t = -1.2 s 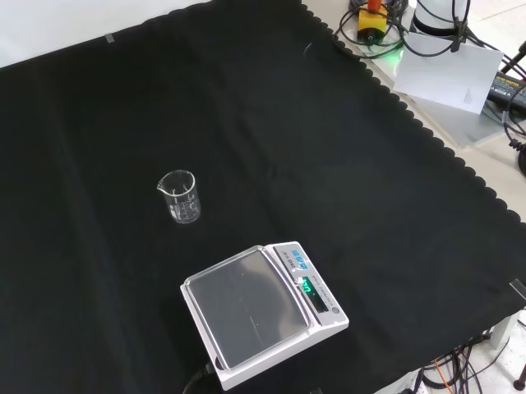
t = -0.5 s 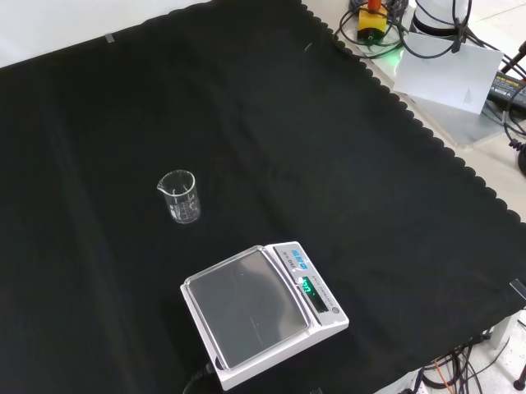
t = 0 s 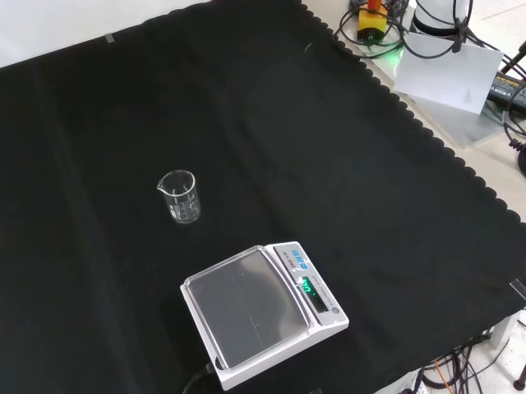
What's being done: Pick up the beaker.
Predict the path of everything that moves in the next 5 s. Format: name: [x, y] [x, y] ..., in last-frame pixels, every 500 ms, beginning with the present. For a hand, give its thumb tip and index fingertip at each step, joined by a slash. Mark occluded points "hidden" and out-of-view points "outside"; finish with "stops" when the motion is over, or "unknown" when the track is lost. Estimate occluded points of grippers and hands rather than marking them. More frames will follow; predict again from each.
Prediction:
white five-fingered robot hand: outside outside [257, 111]/[168, 100] [237, 136]/[149, 129] [217, 155]/[131, 153] [205, 170]/[122, 172] [206, 180]/[125, 185] [208, 191]/[129, 199] [210, 198]/[135, 208] [210, 200]/[143, 214] [208, 200]/[157, 211]

